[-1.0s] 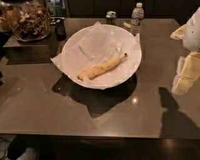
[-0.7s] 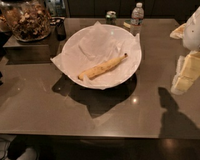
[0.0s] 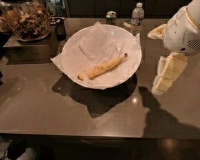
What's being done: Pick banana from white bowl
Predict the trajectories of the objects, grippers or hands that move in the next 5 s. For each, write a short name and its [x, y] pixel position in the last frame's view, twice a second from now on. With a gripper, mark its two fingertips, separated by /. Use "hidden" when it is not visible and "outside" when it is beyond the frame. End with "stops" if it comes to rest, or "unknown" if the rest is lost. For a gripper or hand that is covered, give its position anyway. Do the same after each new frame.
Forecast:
robot gripper: [156, 92]/[148, 36] [145, 87]/[137, 31] [134, 81]/[125, 26] [125, 77]/[115, 24] [119, 76]/[109, 25] [113, 75]/[103, 27] [108, 71]/[101, 33] [102, 62]/[98, 47] [97, 62]/[94, 54] [95, 73]/[91, 54] [94, 76]/[89, 57]

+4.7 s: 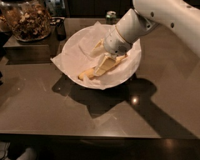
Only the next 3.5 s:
yellow banana: [102, 68] [102, 68] [102, 68] [103, 68] [104, 67] [106, 66] [108, 59] [115, 54]
robot gripper: [95, 75]/[90, 56] [93, 77]/[88, 58] [92, 79]/[87, 62] [91, 81]/[87, 67] [91, 79]/[88, 67] [92, 75]/[89, 64] [93, 65]/[90, 54] [99, 55]/[97, 43]

